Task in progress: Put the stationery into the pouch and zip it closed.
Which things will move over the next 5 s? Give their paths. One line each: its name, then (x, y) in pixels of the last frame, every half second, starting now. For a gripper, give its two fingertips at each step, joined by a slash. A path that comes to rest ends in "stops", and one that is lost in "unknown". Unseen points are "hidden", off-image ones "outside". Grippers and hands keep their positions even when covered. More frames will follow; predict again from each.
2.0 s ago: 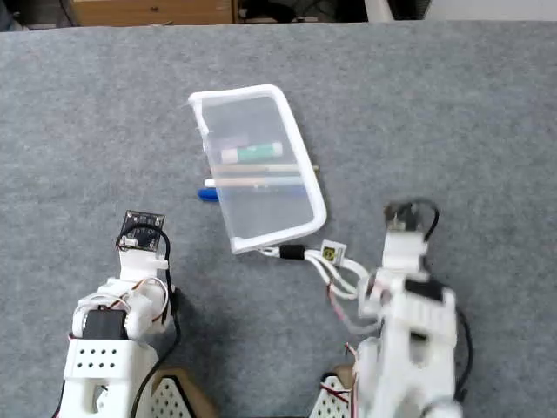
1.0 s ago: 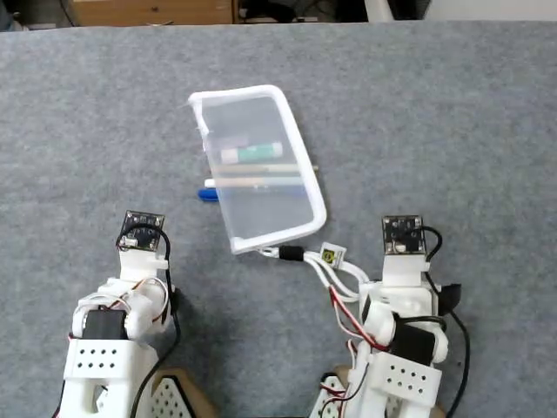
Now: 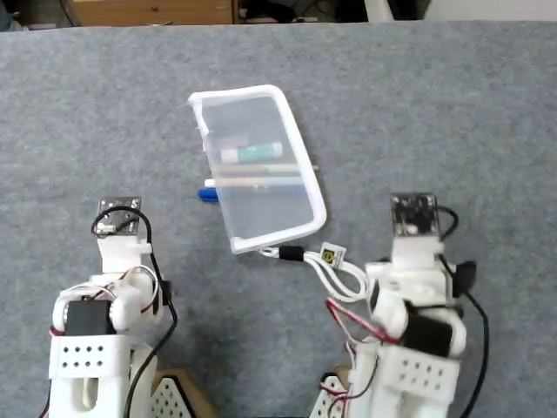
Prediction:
left gripper: (150, 284)/(164, 285) (139, 280)/(155, 279) (139, 280)/(154, 278) (139, 280)/(154, 278) (139, 280)/(154, 278) (139, 280)/(154, 278) (139, 280)/(155, 278) (139, 280)/(155, 279) (136, 264)/(160, 262) (146, 239)/(196, 239) (160, 230)/(231, 230)
right gripper: (388, 261)/(474, 263) (313, 235)/(372, 215) (275, 250)/(322, 222) (277, 265)/(316, 235) (281, 270)/(317, 241) (284, 269)/(314, 244) (285, 262)/(305, 245) (286, 254)/(297, 246) (279, 234)/(288, 227) (269, 224)/(277, 217) (264, 219)/(272, 212)

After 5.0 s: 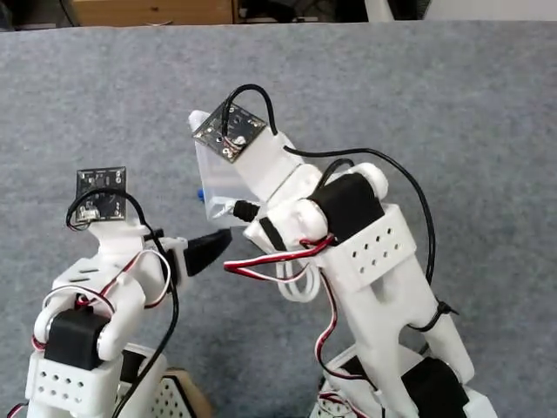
left gripper: (160, 230)/(231, 230) (170, 210)/(227, 213) (162, 210)/(213, 219) (163, 228)/(216, 237) (182, 218)/(234, 233) (174, 204)/(225, 213) (173, 207)/(224, 218) (172, 218)/(221, 229) (176, 206)/(224, 219) (177, 204)/(224, 218) (181, 199)/(189, 199)

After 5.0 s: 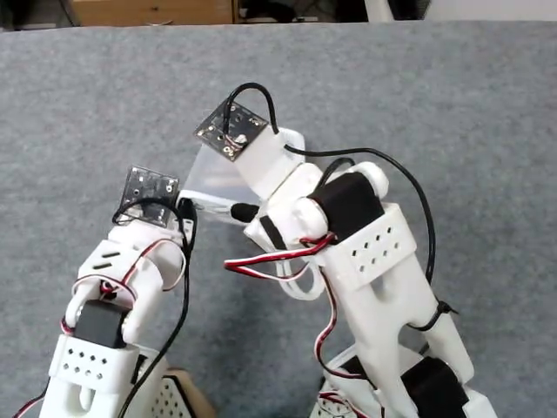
translucent white zipper pouch: (243, 172) (235, 189) (224, 231) (228, 235) (223, 241) (222, 234) (221, 226) stops
left gripper: (181, 199)/(189, 199) (175, 208)/(186, 211) (174, 226)/(185, 227) (172, 230)/(184, 231) (159, 232)/(171, 232) (154, 222)/(165, 221) (148, 212)/(159, 211) (146, 208)/(157, 206) (146, 208)/(157, 206) (146, 207)/(157, 206) (158, 212)/(169, 212)
right gripper: (264, 219)/(272, 212) (267, 215)/(276, 208) (275, 219)/(285, 211) (279, 219)/(290, 211) (273, 226)/(284, 217) (295, 214)/(305, 206) (317, 202)/(327, 194) (326, 198)/(335, 190) (326, 199)/(335, 191) (307, 211)/(316, 203) (302, 213)/(311, 205)

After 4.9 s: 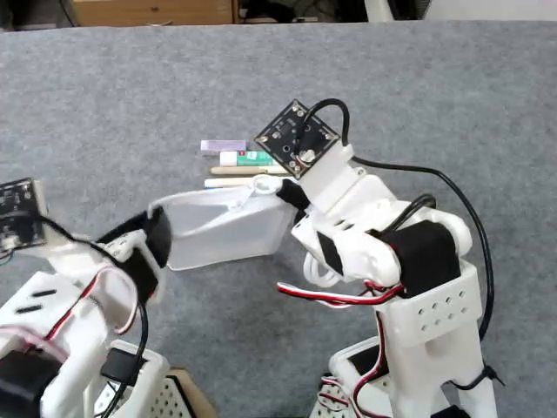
translucent white zipper pouch: (223, 224) (225, 237) (223, 238) (222, 240) (222, 244) (224, 246) (224, 245) (220, 243) (217, 240) (212, 236) (204, 229)
left gripper: (150, 209)/(161, 207) (191, 225)/(200, 230) (191, 229)/(200, 235) (191, 233)/(199, 239) (193, 234)/(200, 240) (193, 234)/(201, 240) (192, 234)/(200, 240) (187, 231)/(195, 237) (182, 228)/(189, 234) (176, 226)/(183, 233) (169, 226)/(176, 233)
right gripper: (302, 213)/(311, 206) (301, 212)/(310, 204) (300, 213)/(309, 205) (304, 214)/(313, 206) (325, 216)/(334, 209) (339, 223)/(350, 216) (356, 221)/(369, 215) (364, 225)/(386, 216) (372, 229)/(402, 218) (358, 220)/(392, 207) (311, 191)/(339, 177)

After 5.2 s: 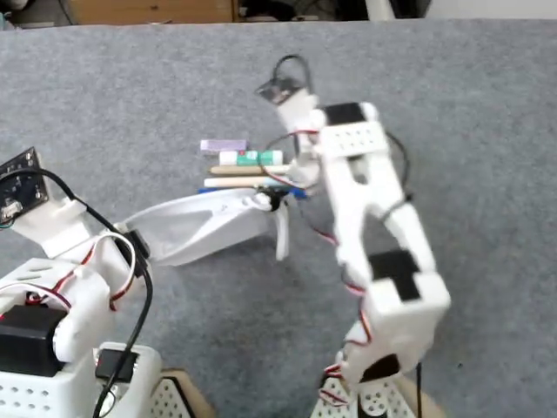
beige pen: (265, 170) (264, 170) (264, 170) (266, 169) (299, 180) (336, 219) (366, 256) (370, 252) hidden hidden hidden
green and white glue stick: (251, 158) (251, 158) (251, 158) (252, 157) (271, 133) (276, 127) stops
small purple rectangular case: (224, 147) (224, 147) (224, 147) (224, 147) (225, 129) stops
right gripper: (292, 179)/(319, 165) (282, 179)/(306, 163) (271, 179)/(294, 161) (272, 175)/(281, 165) (308, 190)/(314, 181) (347, 231)/(353, 222) (378, 274)/(385, 262) (368, 270)/(378, 252) (333, 237)/(346, 224) stops

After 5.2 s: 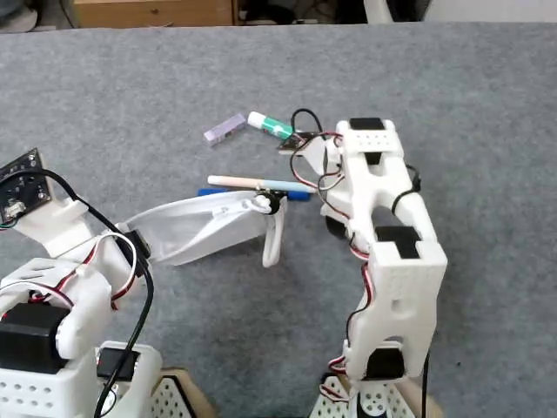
right gripper: (332, 233)/(346, 221) (333, 231)/(346, 219) (334, 231)/(346, 220) (331, 239)/(343, 227) (329, 244)/(342, 232) (328, 249)/(340, 237) (326, 254)/(338, 242) (325, 257)/(337, 245) (333, 255)/(344, 244) (346, 250)/(358, 239) (357, 246)/(369, 235)

